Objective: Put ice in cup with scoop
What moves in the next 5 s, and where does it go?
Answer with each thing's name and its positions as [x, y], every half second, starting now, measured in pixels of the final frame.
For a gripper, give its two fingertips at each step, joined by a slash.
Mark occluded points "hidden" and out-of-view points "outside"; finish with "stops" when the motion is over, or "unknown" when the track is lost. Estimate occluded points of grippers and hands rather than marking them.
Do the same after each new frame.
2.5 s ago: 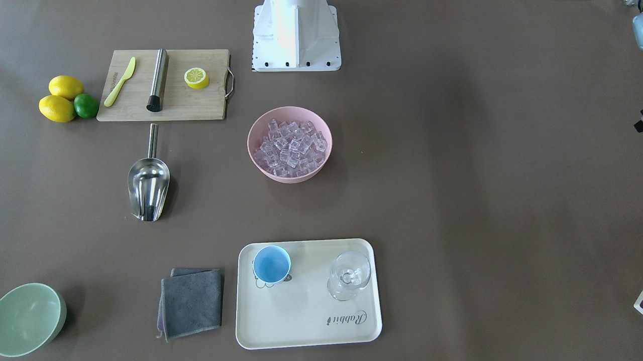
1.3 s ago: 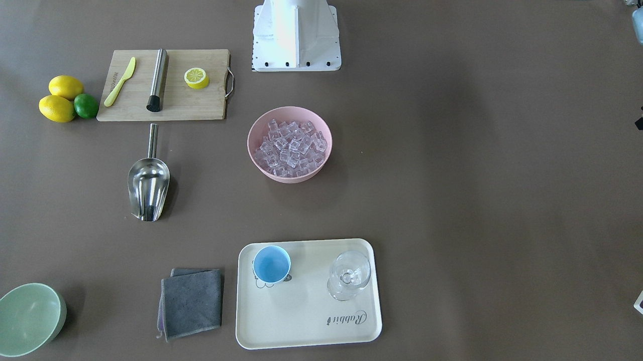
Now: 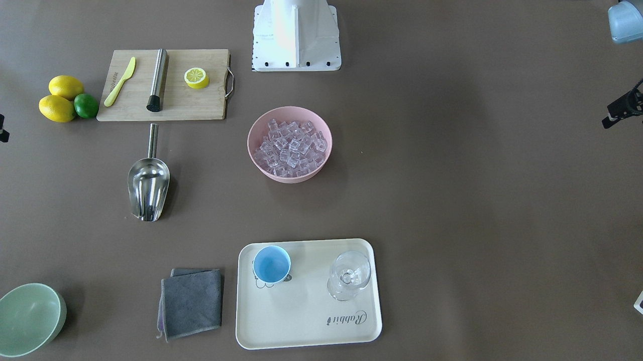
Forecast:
robot's left gripper: [630, 126]/[592, 121] [578, 138]/[542, 120] [517, 145]/[488, 118] [493, 147]/[468, 117] [457, 151]/[437, 118] [428, 148]/[412, 115] [400, 156]/[390, 128] [381, 159]/[375, 133] [369, 162]/[365, 136] [363, 166]/[358, 140] [357, 176]/[352, 150]
robot's right gripper: [67, 139]/[24, 144] [114, 136]/[73, 143] [115, 141]/[73, 145] [145, 134]/[106, 137] [170, 129]/[133, 133] [170, 133]/[133, 137] [170, 142]/[136, 145] [173, 139]/[139, 141] stops

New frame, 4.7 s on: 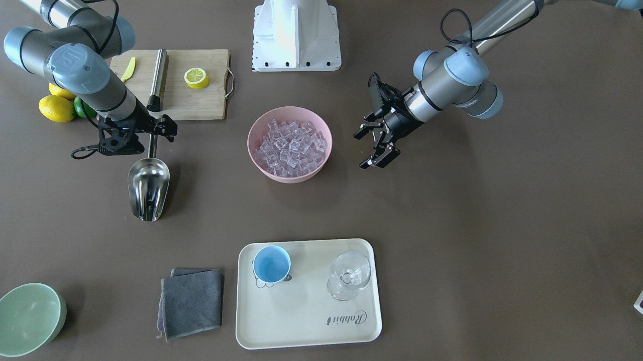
metal scoop: [150, 180] [150, 180] [150, 180] [151, 179] [139, 176] [125, 172] [117, 165] [154, 138] [191, 111] [220, 95] [238, 93]
robot's left gripper: [361, 168]/[356, 142] [354, 180]/[349, 154] [351, 179]/[346, 152] [347, 169]/[344, 142] stops
robot's right gripper: [171, 140]/[139, 141] [172, 140]/[142, 141] [164, 142]/[156, 142] [164, 141]/[156, 141] [161, 130]/[153, 131] [127, 130]/[117, 133] [101, 131]/[91, 136] [121, 108]/[112, 113] [164, 72]/[156, 77] [186, 47]/[178, 52] [212, 41]/[204, 45]

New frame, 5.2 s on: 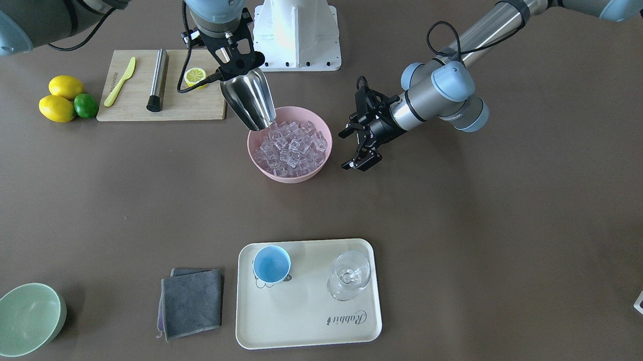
metal scoop: [246, 92] [251, 96] [256, 99] [261, 103] [263, 107] [265, 112] [267, 117] [270, 121] [273, 125] [275, 131] [278, 135]
small heap of ice cubes: [291, 143] [291, 143] [291, 143] [291, 143] [292, 144] [292, 144] [293, 145] [296, 146] [298, 147] [302, 149] [306, 151]
clear ice cube: [320, 145] [320, 145] [320, 145] [320, 145] [320, 146] [320, 146] [322, 147] [325, 149] [327, 150] [347, 169] [366, 187]
clear ice cube: [306, 146] [306, 146] [306, 146] [307, 146] [308, 146] [309, 146] [311, 147] [315, 148] [318, 149] [326, 152] [335, 156]
clear ice cube: [303, 161] [303, 161] [303, 161] [303, 161] [304, 162] [304, 162] [305, 163] [308, 163] [310, 163] [314, 165] [318, 167]
robot's right gripper: [223, 37]/[214, 41] [234, 41]/[226, 44] [233, 49]/[225, 53] [233, 54]/[226, 58] [231, 57]/[223, 61] [236, 65]/[229, 69] [238, 76]/[232, 80] [242, 84]/[236, 88] [245, 92]/[239, 97] [239, 104]/[234, 109] [241, 109]/[236, 115]

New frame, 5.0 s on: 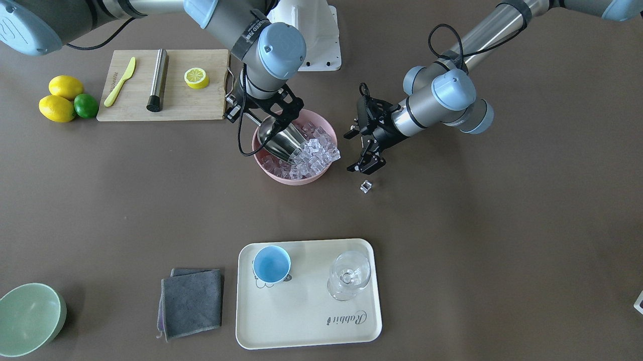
metal scoop: [277, 135] [279, 134] [281, 132] [282, 125] [281, 113] [280, 101] [266, 105] [245, 119] [224, 132] [211, 151] [210, 170]
small heap of ice cubes: [305, 151] [308, 150] [311, 148] [312, 138] [310, 124] [307, 111] [289, 118] [262, 136] [235, 154] [218, 175] [215, 193]
clear ice cube: [334, 154] [344, 174] [354, 191] [360, 198] stops
clear ice cube: [318, 166] [324, 173] [331, 178] stops
robot's left gripper: [349, 171]/[347, 141] [348, 170]/[345, 141] [347, 170]/[345, 140] [347, 170]/[345, 140] [348, 170]/[345, 140] [348, 169]/[344, 140] [349, 167]/[345, 137] [350, 166]/[346, 136] [354, 165]/[350, 135] [369, 172]/[363, 141] [411, 180]/[402, 148]
robot's right gripper: [240, 108]/[235, 114] [241, 108]/[236, 114] [242, 112]/[238, 118] [242, 109]/[238, 116] [235, 101]/[231, 108] [234, 93]/[231, 100] [233, 84]/[230, 91] [225, 88]/[219, 94] [214, 98]/[205, 102] [208, 115]/[198, 117] [210, 125]/[201, 127]

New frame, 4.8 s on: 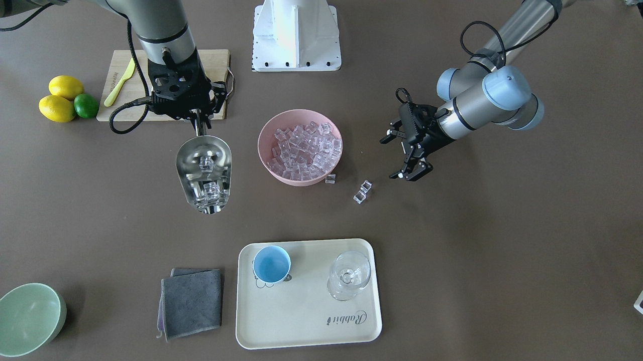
metal scoop: [204, 164] [221, 181] [239, 197] [252, 204] [258, 198] [260, 197] [261, 196] [262, 194] [258, 191] [240, 185] [215, 179]
small heap of ice cubes: [209, 189] [226, 200] [243, 212] [255, 219] [261, 220] [264, 233] [267, 246] [270, 259] [273, 269] stops
robot's left gripper: [391, 178]/[383, 146] [446, 180]/[434, 148] [503, 180]/[487, 149] [575, 171]/[553, 141] [629, 161]/[599, 136] outside/[627, 129] outside/[638, 126] outside/[638, 118] outside outside outside
robot's right gripper: [208, 127]/[199, 128] [221, 125]/[212, 127] [244, 140]/[235, 141] [258, 149]/[249, 150] [264, 141]/[255, 142] [268, 137]/[258, 138] [273, 139]/[263, 139] [272, 136]/[262, 136] [271, 134]/[261, 135] [263, 129]/[253, 129] [220, 120]/[211, 121]

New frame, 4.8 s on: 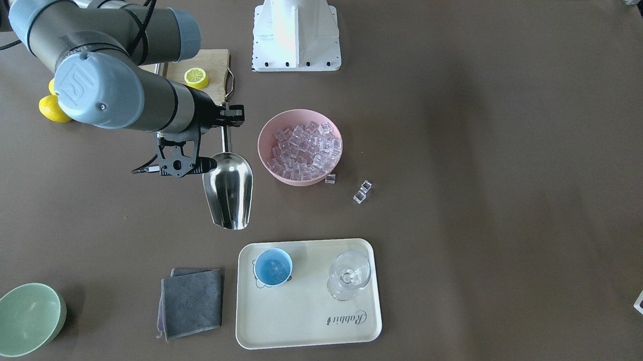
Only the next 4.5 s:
metal scoop: [228, 180] [192, 176] [157, 171] [147, 169] [141, 168] [140, 169] [145, 172] stops
robot's right gripper: [238, 122]/[229, 123] [189, 119]/[179, 120] [163, 121]/[153, 123] [146, 116]/[137, 117] [146, 118]/[138, 119] [154, 130]/[146, 131] [158, 134]/[150, 134] [159, 136]/[151, 136] [168, 135]/[142, 136] [171, 133]/[137, 135]

